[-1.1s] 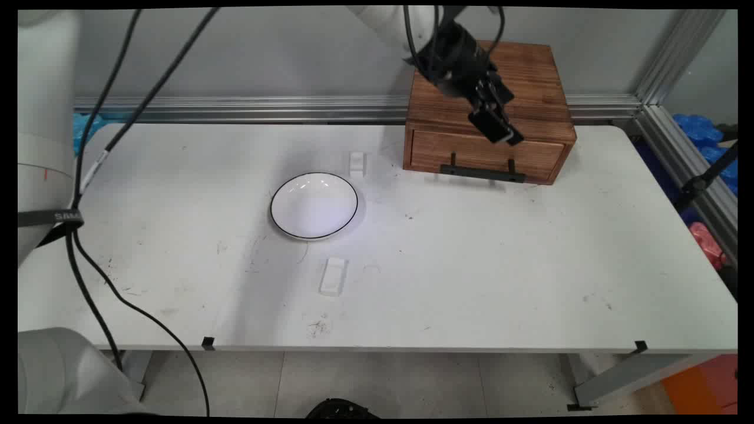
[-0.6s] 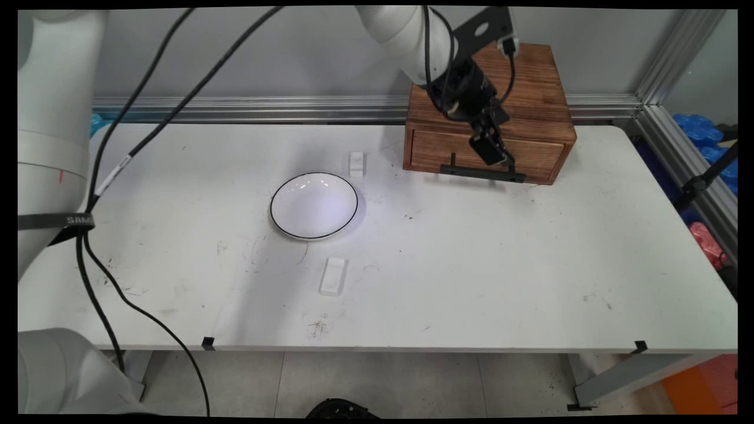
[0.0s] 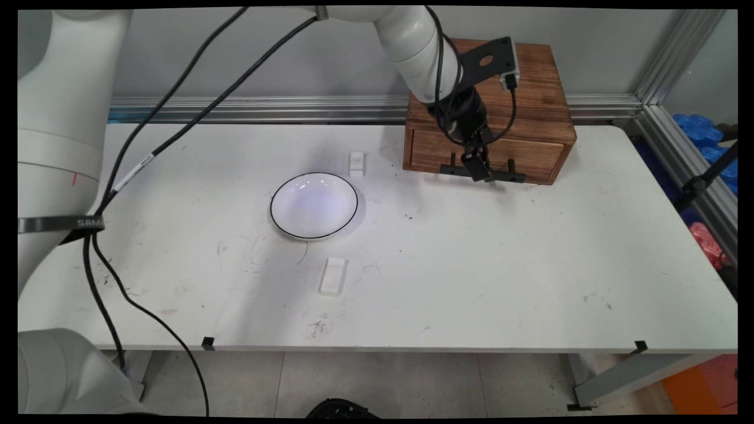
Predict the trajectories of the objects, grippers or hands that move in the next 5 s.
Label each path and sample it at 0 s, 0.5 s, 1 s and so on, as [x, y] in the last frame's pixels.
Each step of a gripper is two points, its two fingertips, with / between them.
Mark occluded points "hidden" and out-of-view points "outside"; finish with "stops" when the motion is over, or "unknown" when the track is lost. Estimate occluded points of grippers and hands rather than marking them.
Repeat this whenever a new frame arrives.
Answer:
black robot gripper: [484, 179]/[483, 145] [477, 183]/[477, 149] [474, 188]/[474, 154] [470, 194]/[471, 160] [467, 199]/[468, 165] [465, 203]/[466, 169] [463, 207]/[465, 171] [462, 211]/[464, 175] [459, 221]/[461, 183] [456, 230]/[459, 192] [453, 241]/[457, 202]

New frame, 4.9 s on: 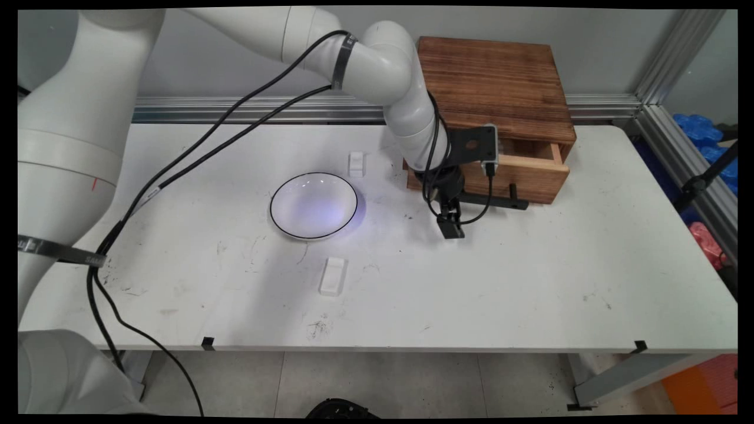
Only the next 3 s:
wooden drawer with black handle: [485, 170] [486, 176] [486, 182] [487, 190] [488, 198] [489, 206] [490, 213]
metal fork: hidden hidden [472, 145] [473, 152] [473, 163] [474, 174] [475, 181]
black robot gripper: [454, 237]/[457, 198] [452, 251]/[456, 212] [451, 266]/[454, 225] [449, 283]/[452, 241] [446, 301]/[450, 258] [444, 319]/[449, 273] [444, 333]/[449, 286]

